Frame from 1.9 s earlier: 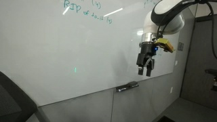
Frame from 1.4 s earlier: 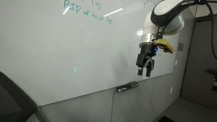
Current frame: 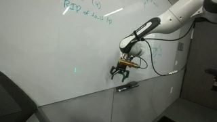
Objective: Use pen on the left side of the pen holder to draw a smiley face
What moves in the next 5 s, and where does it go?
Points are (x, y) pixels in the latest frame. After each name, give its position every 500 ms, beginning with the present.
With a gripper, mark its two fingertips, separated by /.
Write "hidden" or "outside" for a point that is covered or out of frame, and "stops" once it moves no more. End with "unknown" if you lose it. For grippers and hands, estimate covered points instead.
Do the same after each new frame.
gripper: (122, 82)/(112, 79) (122, 84)/(113, 81) (122, 84)/(113, 80) (122, 88)/(114, 85) (124, 89)/(116, 85) (123, 90)/(116, 86) (123, 92)/(116, 88) (123, 93)/(116, 89) (123, 93)/(115, 89) (122, 93)/(116, 90) (119, 92)/(117, 91)

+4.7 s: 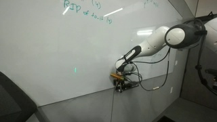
marker pen: (121, 90) (119, 90) (118, 90) (118, 88) (118, 87) (121, 82) (125, 75) (127, 71) (127, 67) (123, 67) (120, 66)
gripper: (121, 93)/(116, 90) (119, 92)/(117, 91) (118, 91)/(116, 90) (119, 88)/(117, 88) (119, 88)/(116, 88) (123, 83)/(120, 82) (128, 77)/(125, 77) (131, 72)/(129, 72) (131, 68)/(129, 68) (127, 68)/(126, 69) (124, 68)/(122, 68)

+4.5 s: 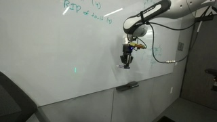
marker pen: (123, 67) (120, 66) (117, 66) (116, 66) (117, 67) (119, 66) (121, 65) (124, 64) (122, 65) (119, 65) (120, 66)
gripper: (127, 68)/(126, 69) (124, 67)/(122, 68) (121, 67)/(119, 67) (120, 68)/(119, 69) (121, 69)/(119, 69) (122, 68)/(121, 68) (127, 67)/(125, 67) (127, 66)/(126, 66) (126, 67)/(124, 67) (123, 67)/(122, 67) (123, 69)/(122, 69)

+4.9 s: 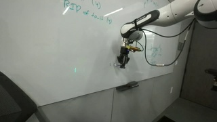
marker pen: (120, 66) (119, 69) (117, 70) (116, 72) (114, 71) (114, 71) (114, 72) (114, 72) (118, 72) (121, 72) (122, 70)
gripper: (123, 68)/(122, 68) (123, 70)/(122, 70) (123, 72)/(122, 72) (119, 74)/(118, 74) (118, 72)/(117, 73) (118, 72)/(116, 73) (118, 73)/(116, 73) (119, 74)/(117, 74) (122, 74)/(120, 74) (125, 73)/(123, 74) (127, 71)/(125, 72)

